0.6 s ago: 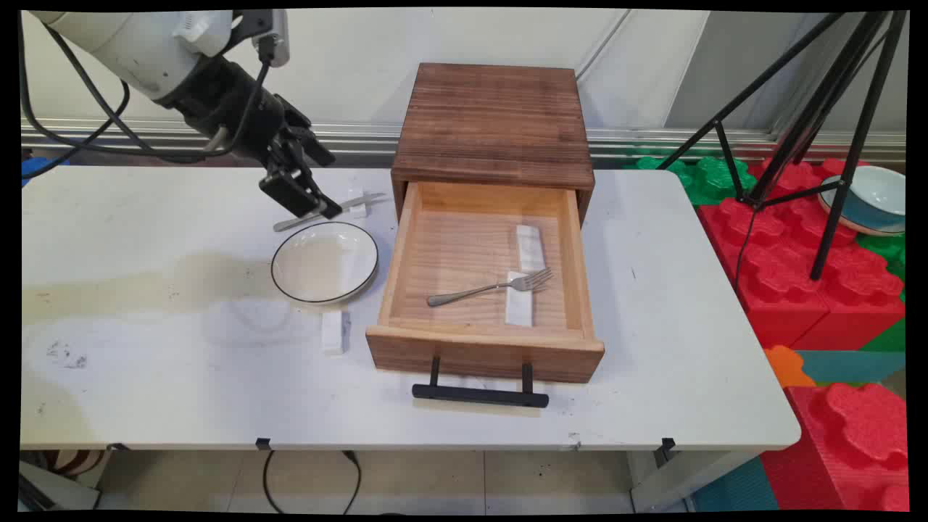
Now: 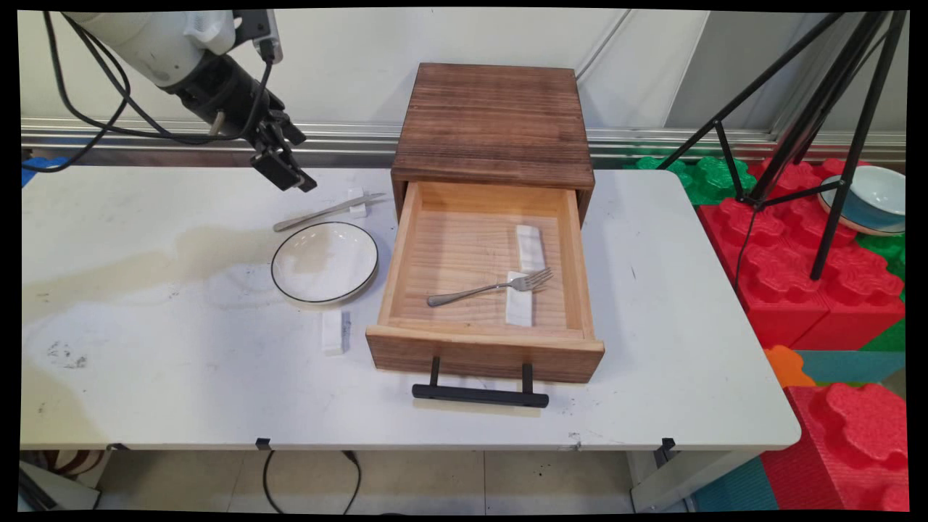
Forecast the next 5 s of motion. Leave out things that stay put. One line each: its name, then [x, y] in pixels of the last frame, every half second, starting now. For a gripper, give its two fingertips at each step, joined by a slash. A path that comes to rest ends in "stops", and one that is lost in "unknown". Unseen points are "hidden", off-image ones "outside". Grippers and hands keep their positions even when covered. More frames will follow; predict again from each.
silver table knife: [331, 210] [331, 210] [331, 210] [331, 210] [331, 210] [331, 210] [331, 210] [328, 209] [325, 208] [322, 196] [326, 175]
black robot gripper: [310, 187]/[300, 139] [312, 194]/[303, 149] [314, 201]/[306, 160] [319, 210]/[312, 171] [324, 218]/[319, 181] [327, 220]/[325, 187] [328, 220]/[328, 198] [327, 217]/[326, 204] [324, 214]/[322, 204] [322, 202]/[321, 193] [324, 182]/[323, 174]

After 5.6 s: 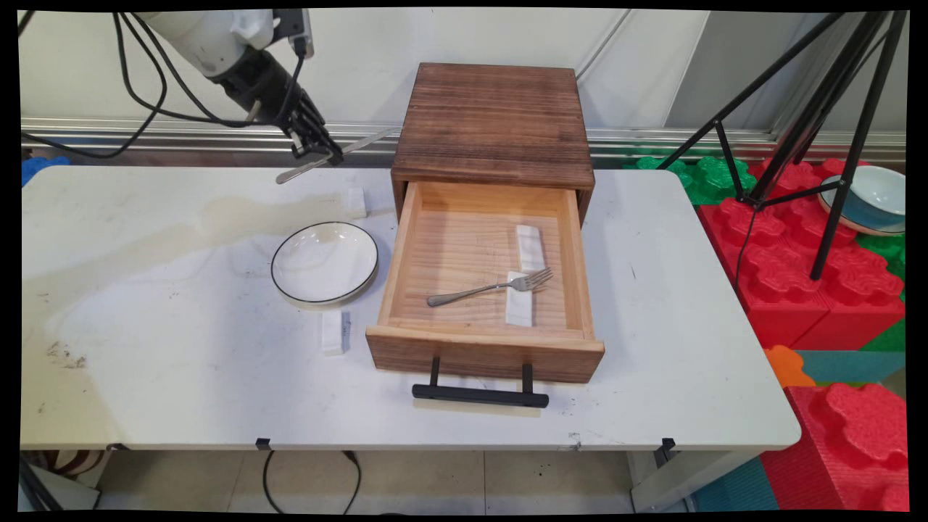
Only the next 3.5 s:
silver table knife: [338, 152] [368, 137] [425, 133] [454, 159] [484, 184] [506, 209] [499, 230] [495, 249]
black robot gripper: [338, 160]/[335, 149] [363, 148]/[362, 138] [419, 145]/[418, 135] [449, 169]/[447, 160] [478, 194]/[477, 185] [501, 217]/[500, 209] [496, 237]/[495, 228] [490, 252]/[489, 244]

